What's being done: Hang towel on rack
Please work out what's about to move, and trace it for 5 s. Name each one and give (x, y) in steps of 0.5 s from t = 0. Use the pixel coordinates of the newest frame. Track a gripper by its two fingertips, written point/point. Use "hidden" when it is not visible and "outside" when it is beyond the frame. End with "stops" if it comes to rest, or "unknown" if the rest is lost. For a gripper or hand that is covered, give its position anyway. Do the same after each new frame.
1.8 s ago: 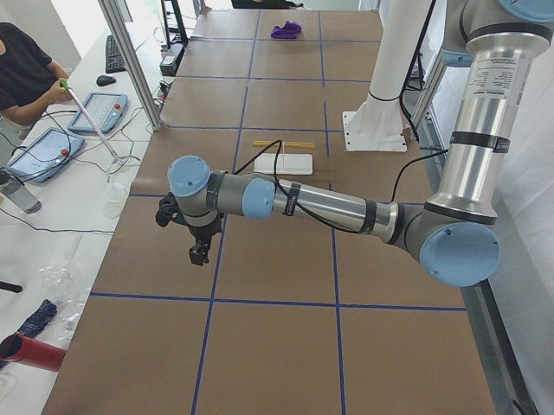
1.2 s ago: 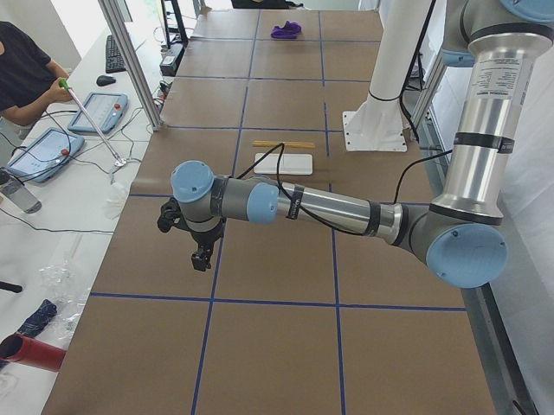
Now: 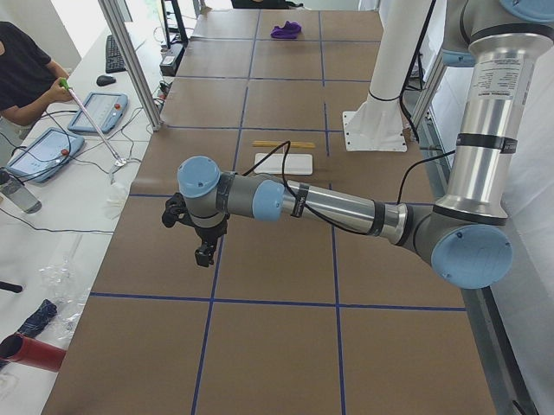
purple towel: (287, 31) (287, 31) (287, 31) (287, 31) (287, 31) (286, 31) (283, 29) (280, 28) (275, 29) (271, 34) (272, 37)
robot's left gripper: (210, 262)/(223, 234) (214, 266)/(226, 238) (215, 265)/(227, 237) (215, 260)/(226, 232) (215, 260)/(225, 232) (215, 260)/(226, 232) (215, 259)/(226, 231) (213, 240)/(223, 212) (220, 202)/(228, 176) (233, 154)/(233, 129) (255, 118)/(246, 97)
robot's right gripper: (283, 6)/(281, 0) (284, 6)/(282, 0) (288, 16)/(286, 10) (289, 24)/(289, 18) (292, 26)/(291, 22) (291, 28)/(290, 26) (286, 24)/(286, 24) (280, 4)/(280, 4) outside (268, 10)/(269, 10) (273, 16)/(273, 16)

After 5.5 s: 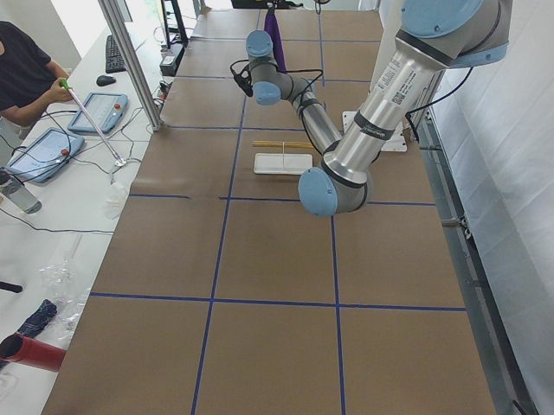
purple towel: (274, 41) (269, 45) (267, 45) (266, 45) (265, 45) (265, 54) (263, 80) (261, 107) (259, 129) (261, 136) (263, 143)
robot's left gripper: (273, 97)/(259, 81) (274, 90)/(259, 77) (275, 87)/(260, 75) (277, 85)/(262, 74) (277, 84)/(265, 76) (272, 81)/(272, 81) (269, 88)/(269, 88) (260, 104)/(260, 103) (260, 118)/(260, 118) (268, 140)/(268, 140) (265, 155)/(265, 155)
robot's right gripper: (271, 19)/(271, 19) (265, 22)/(265, 22) (264, 21)/(264, 21) (263, 20)/(263, 20) (263, 19)/(263, 19) (264, 17)/(264, 18) (261, 17)/(266, 19) (253, 9)/(269, 17) stops

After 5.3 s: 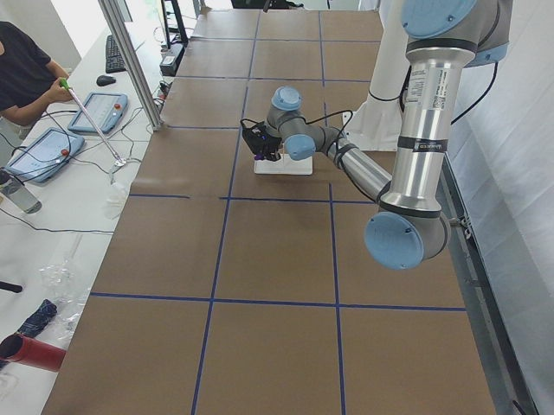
robot's left gripper: (263, 159)/(263, 159) (262, 164)/(258, 159) (265, 169)/(255, 150) (244, 185)/(243, 163) (218, 216)/(226, 193) (199, 264)/(217, 240) (217, 287)/(231, 259) (229, 289)/(240, 259) (234, 294)/(245, 264) (231, 292)/(243, 262) (231, 291)/(243, 261)
robot's right gripper: (249, 8)/(265, 15) (249, 8)/(265, 15) (250, 11)/(265, 16) (258, 22)/(269, 21) (267, 21)/(273, 13) (278, 5)/outside (287, 2)/outside (290, 5)/outside (291, 7)/(290, 1) (290, 8)/(288, 2) (287, 8)/(285, 1)

